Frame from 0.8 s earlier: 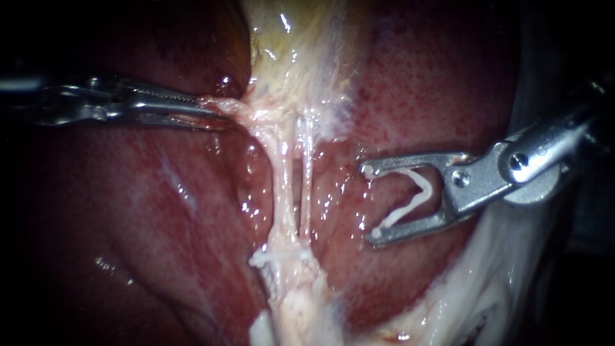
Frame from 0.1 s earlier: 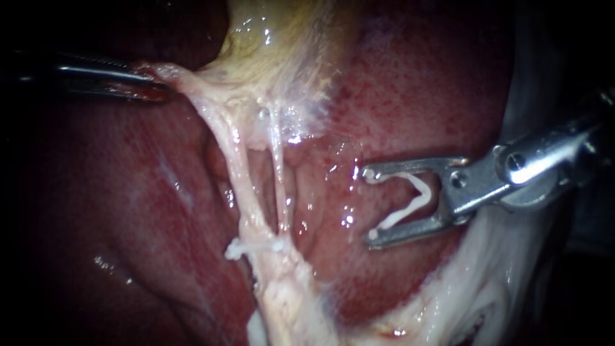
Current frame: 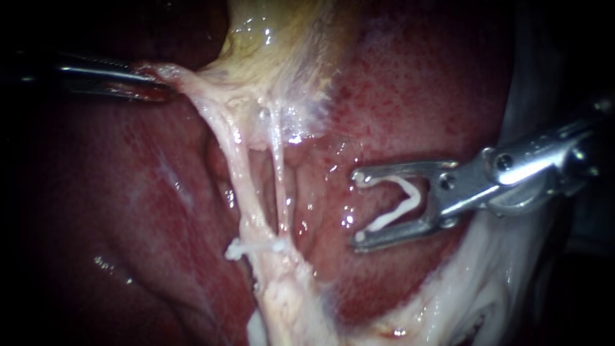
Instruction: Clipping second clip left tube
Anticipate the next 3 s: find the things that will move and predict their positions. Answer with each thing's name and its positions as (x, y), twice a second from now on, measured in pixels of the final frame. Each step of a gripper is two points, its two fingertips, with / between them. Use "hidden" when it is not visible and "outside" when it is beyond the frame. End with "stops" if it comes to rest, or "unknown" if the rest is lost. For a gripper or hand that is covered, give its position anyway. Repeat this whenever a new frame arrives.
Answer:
white surgical clip: (389, 206) (340, 220) (297, 233) (279, 241) (260, 249) (247, 256) (242, 260)
right gripper: (354, 177)/(355, 246) (308, 195)/(304, 256) (268, 212)/(260, 265) (248, 222)/(242, 274) (229, 232)/(224, 284) (214, 244)/(211, 283) (208, 255)/(207, 271)

